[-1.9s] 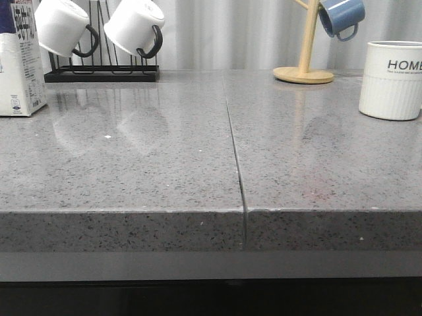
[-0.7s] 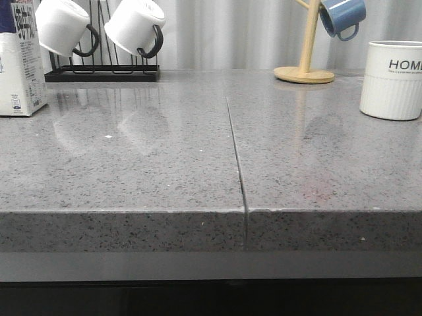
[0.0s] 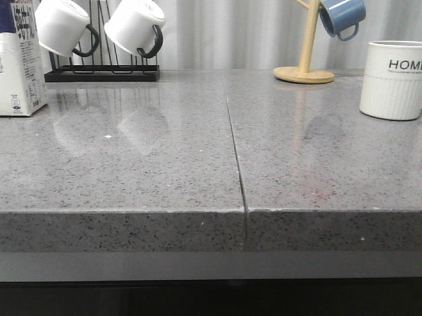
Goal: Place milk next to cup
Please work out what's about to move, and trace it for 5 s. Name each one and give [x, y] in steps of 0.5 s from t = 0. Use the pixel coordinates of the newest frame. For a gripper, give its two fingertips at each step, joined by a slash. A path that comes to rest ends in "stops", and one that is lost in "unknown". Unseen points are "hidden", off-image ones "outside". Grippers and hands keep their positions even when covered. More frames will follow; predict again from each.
cream HOME mug: [398, 80] [398, 80] [398, 80] [398, 80] [397, 79] [334, 65] [257, 68] [236, 83] [236, 88] stops
robot's right gripper: outside outside outside outside outside [369, 48]/[371, 48] [276, 48]/[278, 48] [266, 77]/[268, 77] [263, 80]/[277, 80] [316, 59]/[324, 60] outside

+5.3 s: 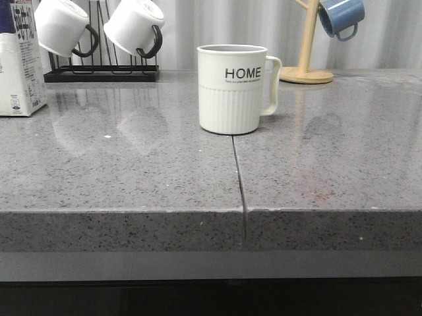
blue and white milk carton: [12, 55] [12, 55] [12, 55] [12, 55] [12, 55] [12, 55] [13, 53] [20, 39] [91, 45] [162, 51] [163, 59]
robot's left gripper: outside outside outside outside outside outside outside/[26, 47] outside/[25, 23] outside [149, 30]/[183, 25] [146, 42]/[189, 36]

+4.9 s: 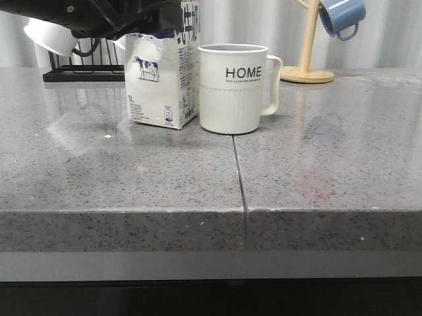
robot's left gripper: [149, 41]/[186, 36] [136, 30]/[185, 21] outside outside outside outside outside stops

